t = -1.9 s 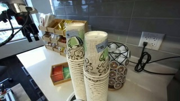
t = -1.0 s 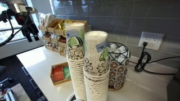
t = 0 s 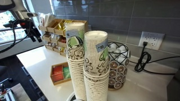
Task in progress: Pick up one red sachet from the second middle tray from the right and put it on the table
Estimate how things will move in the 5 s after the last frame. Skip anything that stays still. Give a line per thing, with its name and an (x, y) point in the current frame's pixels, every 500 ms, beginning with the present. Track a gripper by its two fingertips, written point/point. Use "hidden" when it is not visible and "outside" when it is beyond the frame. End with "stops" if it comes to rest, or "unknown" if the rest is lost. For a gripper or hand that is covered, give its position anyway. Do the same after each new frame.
gripper: (41, 42)/(35, 42) (43, 41)/(38, 40) (45, 41)/(40, 39) (51, 41)/(46, 39) (56, 43)/(51, 39) (56, 43)/(52, 39) (59, 41)/(55, 38) (63, 41)/(58, 38) (64, 42)/(60, 40) (63, 41)/(62, 40) (64, 41)/(62, 40)

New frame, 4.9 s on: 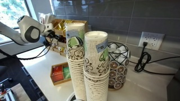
red sachet: (63, 41) (63, 41) (63, 41) (63, 41) (63, 41) (62, 40) (60, 41) (57, 43) (55, 50) (53, 58) (53, 63)
gripper: (64, 41)/(62, 40) (64, 41)/(64, 41) (64, 41)/(64, 41) (64, 40)/(64, 40) (64, 39)/(64, 39) (62, 39)/(62, 39) (59, 38)/(59, 38) (56, 40)/(56, 40) (53, 49)/(53, 49) (51, 56)/(51, 56) (51, 60)/(49, 59)

